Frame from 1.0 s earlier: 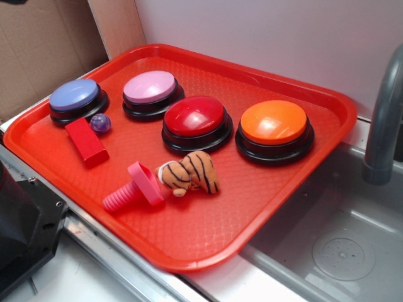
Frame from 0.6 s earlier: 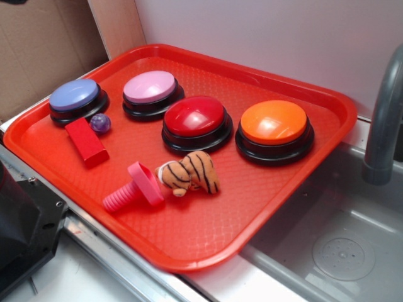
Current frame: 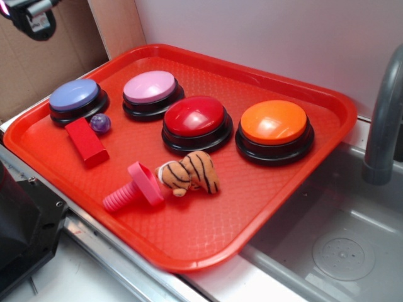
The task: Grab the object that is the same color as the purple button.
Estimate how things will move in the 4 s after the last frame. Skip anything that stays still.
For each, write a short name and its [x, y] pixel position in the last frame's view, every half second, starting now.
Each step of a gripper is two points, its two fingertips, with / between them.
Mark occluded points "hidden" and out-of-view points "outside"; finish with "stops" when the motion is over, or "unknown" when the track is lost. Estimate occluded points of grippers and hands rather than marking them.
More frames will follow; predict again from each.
robot's right gripper: [24, 16]/[48, 32] [58, 48]/[79, 66] [72, 74]/[96, 95] [83, 97]/[111, 117] [93, 113]/[121, 133] [90, 119]/[119, 137] [96, 124]/[115, 135] [98, 124]/[115, 132] [92, 115]/[108, 124]

